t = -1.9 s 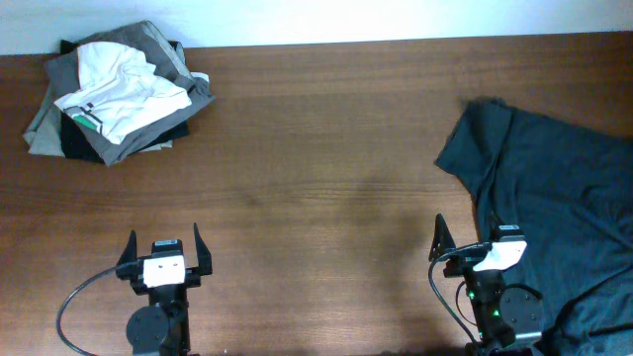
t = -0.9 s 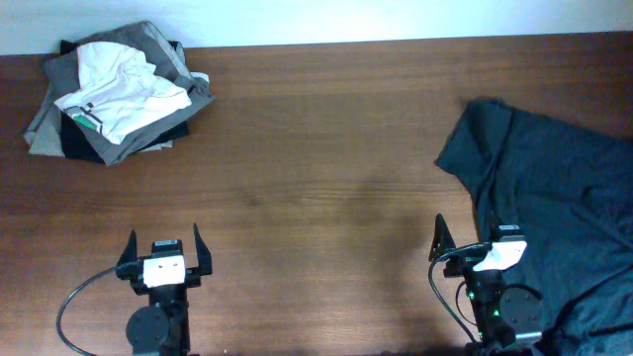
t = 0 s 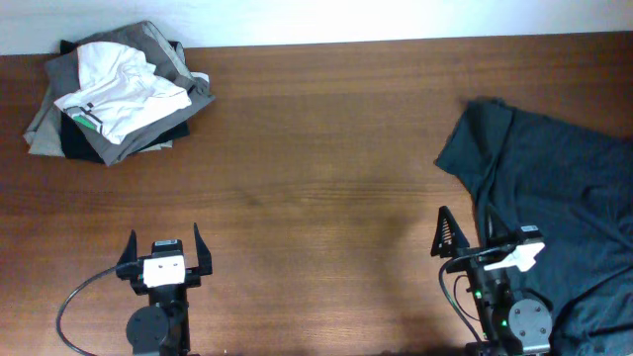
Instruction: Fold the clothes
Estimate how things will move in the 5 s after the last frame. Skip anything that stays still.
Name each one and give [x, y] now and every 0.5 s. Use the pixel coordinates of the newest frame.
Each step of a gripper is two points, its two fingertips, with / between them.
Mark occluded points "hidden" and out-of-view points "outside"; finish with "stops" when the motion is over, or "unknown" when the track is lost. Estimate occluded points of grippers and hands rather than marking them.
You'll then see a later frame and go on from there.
dark green T-shirt: [579, 229] [579, 229] [579, 229] [579, 229] [572, 228] [476, 213] [411, 205] stops
robot's right gripper: [446, 207]/[488, 204] [437, 99]/[489, 100] [441, 137]/[482, 141] [422, 156]/[457, 161] [440, 158]/[447, 160] [300, 148]/[300, 148] [239, 173]/[278, 163] [472, 93]/[519, 114] [535, 166]/[582, 197] [534, 224]/[560, 265] [553, 226]/[554, 228]

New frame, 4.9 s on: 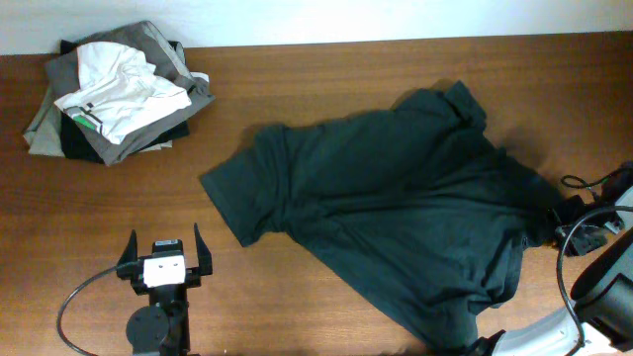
dark green T-shirt: [408, 206] [413, 193] [415, 188] [415, 188] [415, 188] [415, 188] [415, 188] [410, 188] [376, 186] [390, 194] [401, 200]
robot's left gripper: [137, 232]/[193, 227] [137, 232]/[193, 227] [136, 232]/[193, 227] [135, 230]/[192, 224] [184, 186]/[239, 209] [230, 167]/[269, 180] [241, 194]/[265, 203] [244, 198]/[244, 198] [212, 221]/[212, 221] [220, 237]/[220, 237] [234, 241]/[280, 239]
robot's right gripper: [543, 225]/[554, 245] [565, 116]/[566, 118] [555, 114]/[590, 153] [466, 134]/[512, 160] [429, 147]/[476, 165] [432, 155]/[481, 169] [442, 174]/[494, 187] [486, 228]/[529, 257] [473, 261]/[478, 266] [513, 261]/[513, 261] [528, 238]/[551, 280]

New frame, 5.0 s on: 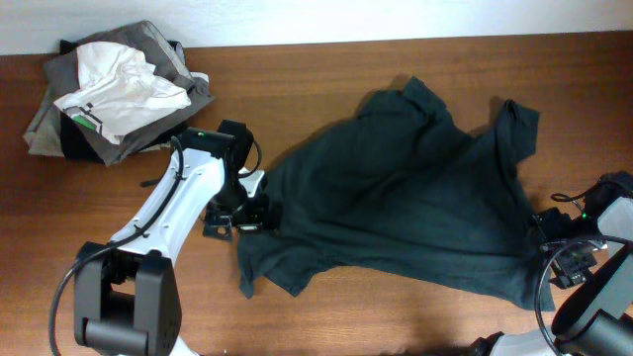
dark green T-shirt: [401, 200] [396, 198] [396, 198] [365, 184] [335, 170] [316, 161] [316, 161] [323, 165] [340, 175] [357, 185] [360, 187]
robot's left gripper: [234, 241]/[280, 239] [317, 82]/[324, 85] [363, 114]/[367, 116] [355, 130]/[358, 131] [241, 99]/[243, 98] [204, 105]/[241, 88] [207, 110]/[243, 92] [210, 111]/[246, 93] [225, 112]/[262, 96] [250, 101]/[290, 95] [247, 110]/[288, 106]
robot's right gripper: [528, 238]/[551, 280] [500, 216]/[528, 250] [484, 213]/[520, 246] [483, 217]/[519, 250] [470, 205]/[508, 234] [461, 203]/[493, 222] [472, 217]/[472, 217] [464, 221]/[477, 231] [506, 260]/[506, 260] [506, 223]/[546, 256] [434, 83]/[469, 103]

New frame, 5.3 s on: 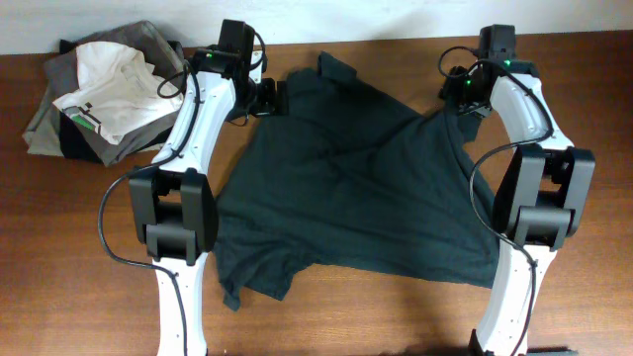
dark green T-shirt: [360, 187] [360, 187] [369, 186] [384, 185] [384, 185] [383, 185] [377, 183] [350, 170] stops
robot's left gripper: [247, 112]/[288, 107] [247, 112]/[288, 107] [248, 108]/[289, 104] [306, 68]/[345, 76] [259, 139]/[260, 139] [294, 162]/[294, 162] [268, 164]/[268, 164] [229, 173]/[229, 173] [177, 136]/[201, 130] [214, 276]/[266, 263] [241, 309]/[282, 296]
robot's right gripper: [443, 91]/[466, 104] [459, 113]/[462, 114] [535, 143]/[568, 160] [481, 112]/[536, 130] [465, 141]/[492, 148] [462, 208]/[462, 208] [464, 213]/[464, 213] [463, 152]/[467, 154] [491, 110]/[538, 133] [470, 206]/[515, 232] [465, 228]/[508, 256]

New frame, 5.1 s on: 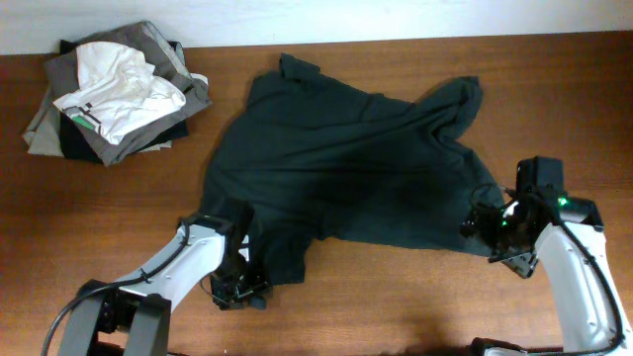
dark green T-shirt: [346, 172] [346, 172] [346, 173] [350, 174] [356, 166] [357, 151] [358, 150] [355, 151] [351, 151] [359, 170] [361, 175]
robot's left gripper: [244, 306]/[272, 296] [250, 301]/[258, 298] [251, 300]/[255, 299] [247, 289]/[247, 289] [242, 199]/[242, 199] [242, 160]/[242, 160] [208, 174]/[253, 167] [234, 205]/[234, 205] [207, 216]/[207, 216] [186, 252]/[186, 252] [207, 207]/[207, 207]
robot's right gripper: [465, 232]/[505, 259] [486, 243]/[511, 272] [493, 247]/[506, 263] [506, 262]/[506, 262] [523, 231]/[523, 231] [491, 167]/[491, 167] [497, 149]/[528, 173] [470, 195]/[470, 195] [469, 195]/[469, 195] [483, 222]/[483, 222] [437, 181]/[445, 184]

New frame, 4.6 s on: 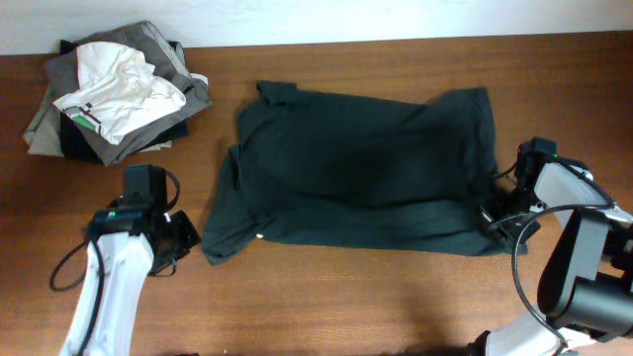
robot's left gripper: [180, 251]/[180, 251] [226, 204]/[226, 204] [270, 203]/[270, 203] [283, 207]/[283, 207] [235, 196]/[242, 193] [230, 192]/[250, 184] [229, 184]/[246, 177] [235, 182]/[247, 178] [249, 169]/[249, 169] [209, 181]/[249, 168] [248, 180]/[248, 180]
robot's right gripper: [490, 237]/[490, 237] [389, 193]/[395, 194] [339, 223]/[343, 224] [346, 200]/[352, 203] [353, 183]/[362, 185] [344, 186]/[355, 188] [346, 187]/[358, 189] [348, 188]/[360, 189] [349, 188]/[362, 189] [330, 194]/[342, 195] [330, 197]/[340, 198]

